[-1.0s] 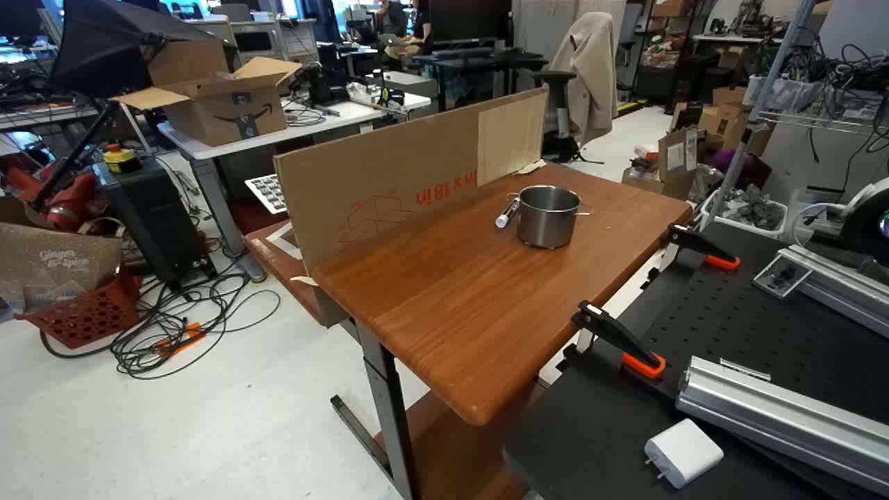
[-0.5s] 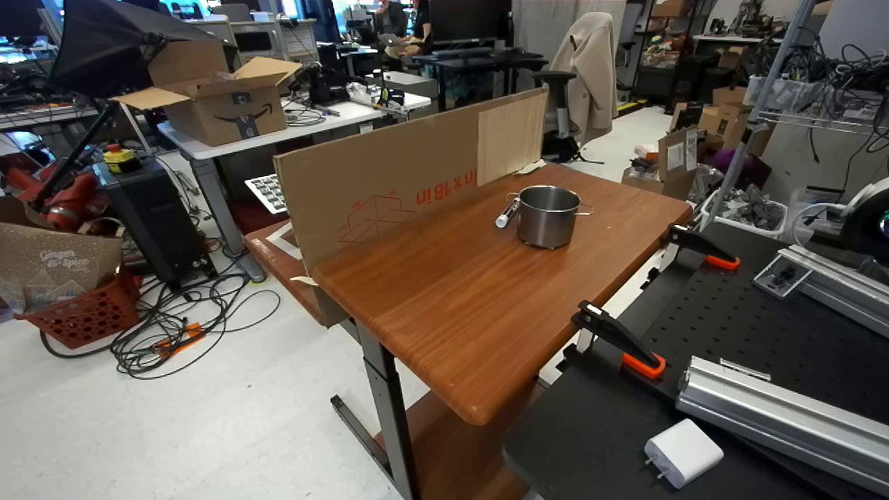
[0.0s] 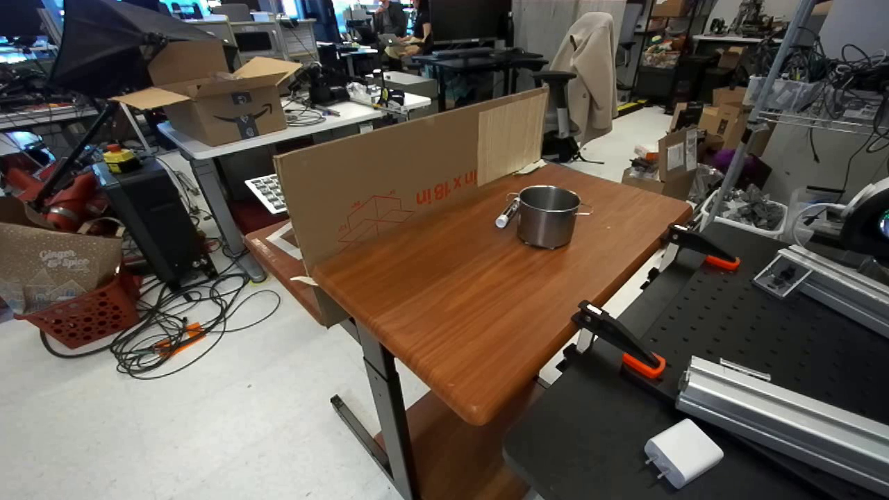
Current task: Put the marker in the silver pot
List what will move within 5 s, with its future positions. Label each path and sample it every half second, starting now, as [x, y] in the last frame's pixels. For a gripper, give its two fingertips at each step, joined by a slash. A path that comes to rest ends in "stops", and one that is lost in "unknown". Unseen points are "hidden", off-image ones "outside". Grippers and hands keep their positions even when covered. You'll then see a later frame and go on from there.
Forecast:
gripper: outside outside outside outside outside outside [557, 72]/[498, 62] [553, 124]/[500, 117] [557, 154]/[507, 151] [558, 173]/[510, 172] [549, 187]/[504, 186]

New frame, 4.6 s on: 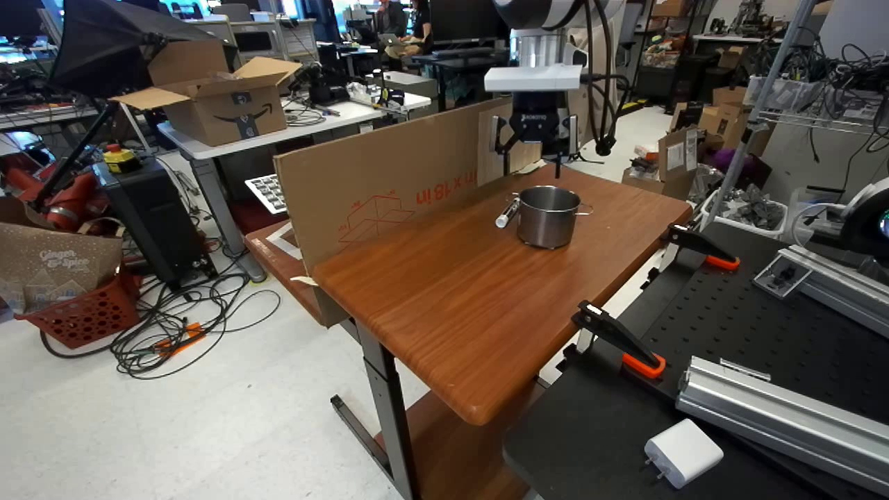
marker with white cap: [508, 212] [508, 212] [508, 212] [507, 206] [495, 167] [500, 144] [522, 158] [540, 172] [543, 182] [543, 189] [545, 193]
gripper: [557, 177]/[509, 176] [548, 190]/[503, 189] [533, 201]/[508, 200] [520, 197]/[511, 197] [506, 153]/[497, 151] [510, 130]/[500, 128] [532, 140]/[522, 139] [541, 146]/[530, 147] [541, 155]/[531, 157] [537, 168]/[527, 171] [550, 170]/[525, 177]

